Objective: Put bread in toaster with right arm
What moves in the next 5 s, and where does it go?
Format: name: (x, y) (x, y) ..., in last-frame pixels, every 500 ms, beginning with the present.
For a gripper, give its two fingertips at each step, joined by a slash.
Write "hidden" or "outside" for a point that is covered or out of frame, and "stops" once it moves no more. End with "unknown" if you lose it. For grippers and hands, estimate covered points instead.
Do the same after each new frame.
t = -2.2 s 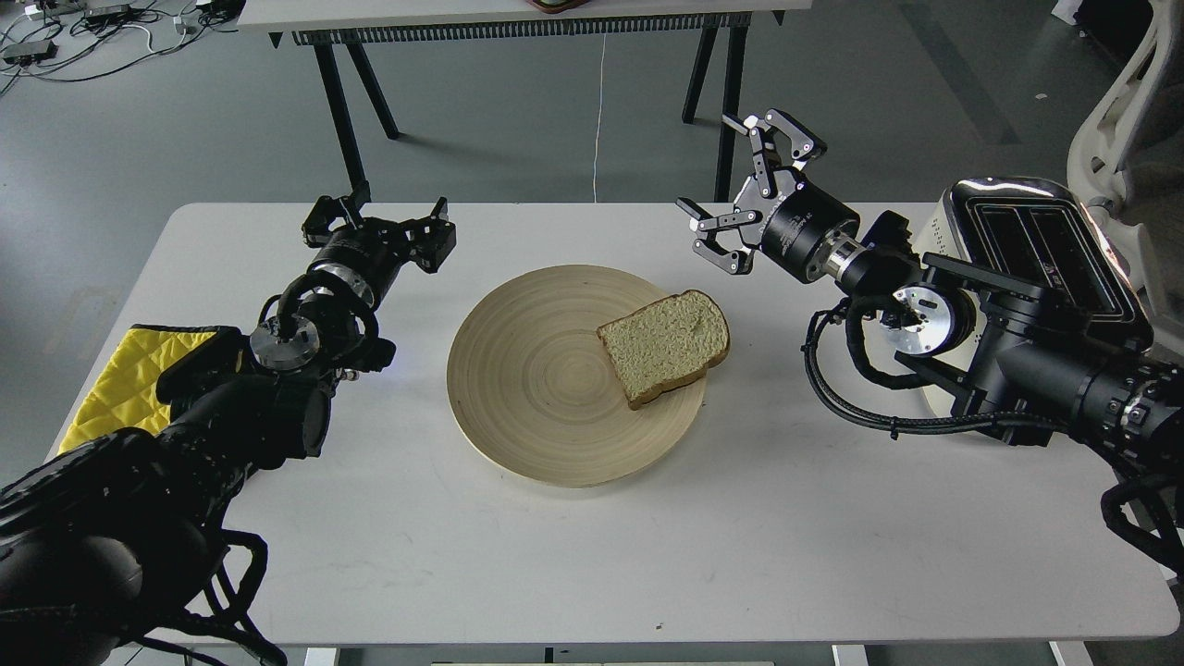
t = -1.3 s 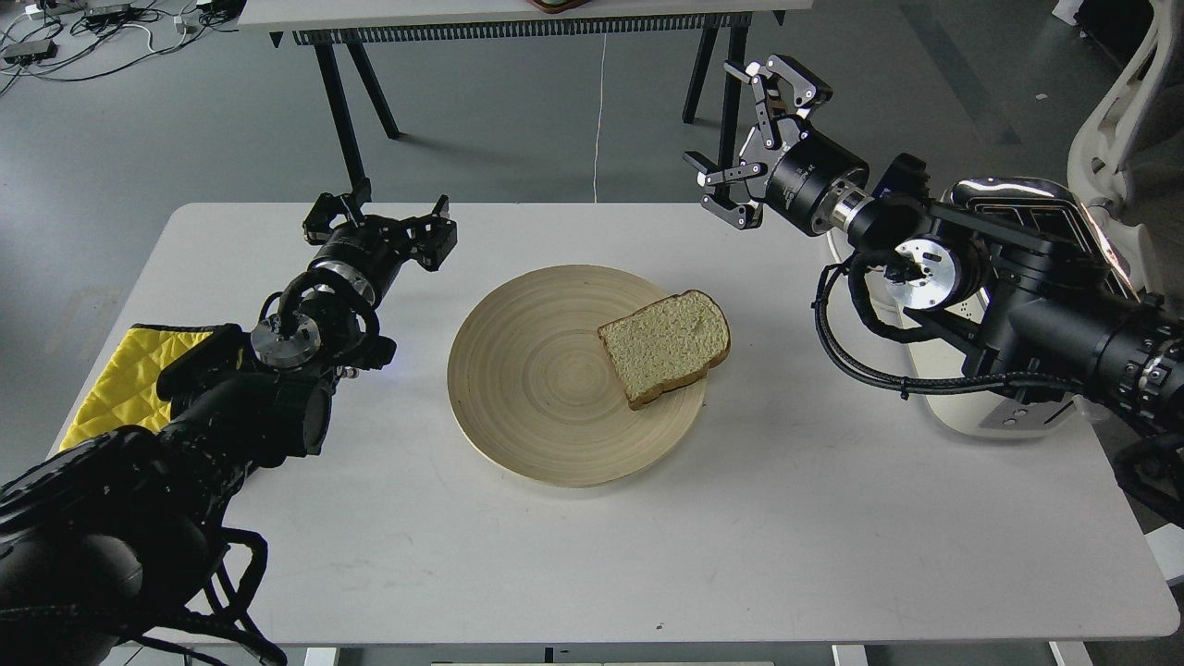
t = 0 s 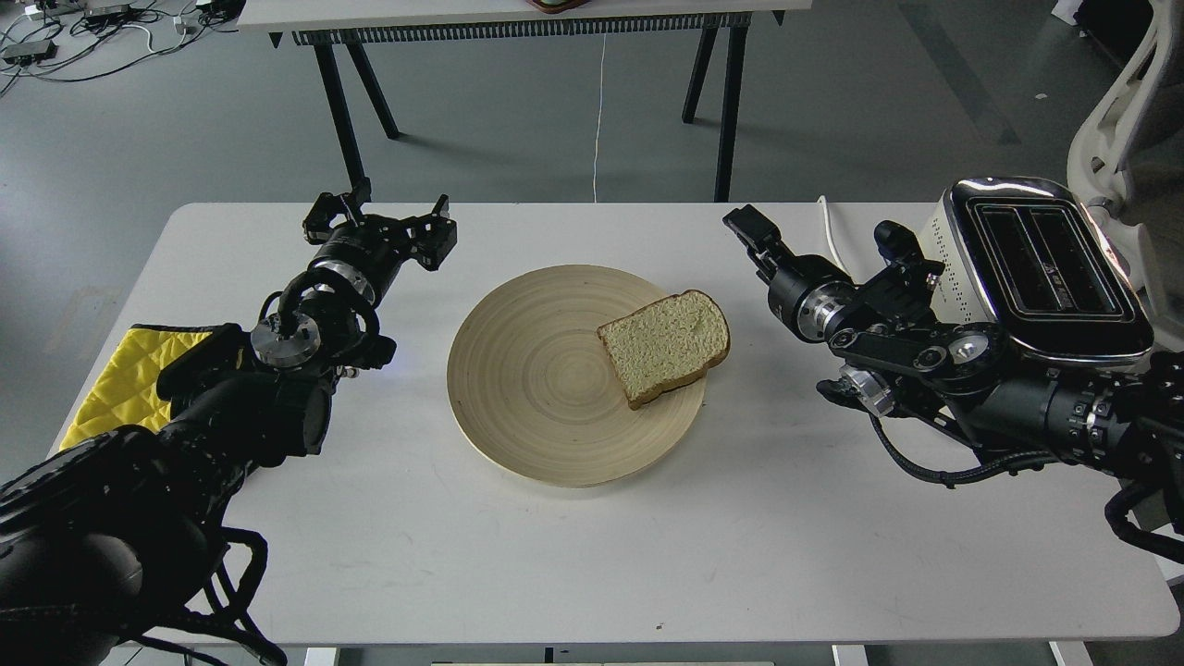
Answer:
slice of bread: (664, 346) (664, 346) (664, 346) (664, 346) (663, 346) (661, 346) (661, 346) (657, 346) (672, 282) (688, 212) (733, 125)
robot's right gripper: (732, 220)/(761, 269) (710, 263)/(741, 304) (694, 283)/(725, 322) (698, 293)/(725, 327) (694, 301)/(715, 328) (699, 307)/(714, 326) (704, 309)/(716, 324) (702, 313)/(710, 324) (706, 308)/(712, 316) (695, 257)/(699, 264) (770, 91)/(774, 99)

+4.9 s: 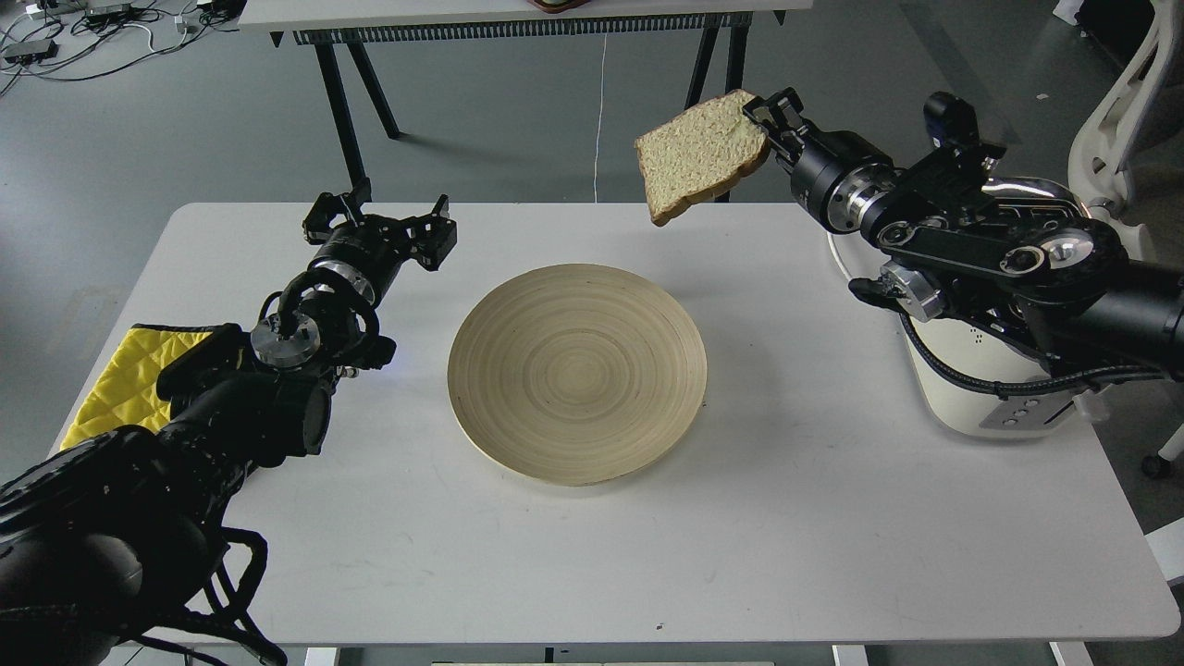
slice of bread: (701, 154) (899, 35) (1054, 58) (1062, 152) (1086, 177) (1088, 206) (1090, 224) (1068, 246) (1029, 253) stops
robot's right gripper: (737, 128)/(741, 135) outside outside (1134, 94)/(1142, 100) (1153, 116)/(1162, 122) (1155, 150)/(1164, 156) (1148, 163)/(1158, 169) (1122, 182)/(1151, 200) (1088, 129)/(1150, 176) (921, 32)/(933, 114) (774, 77)/(747, 162)

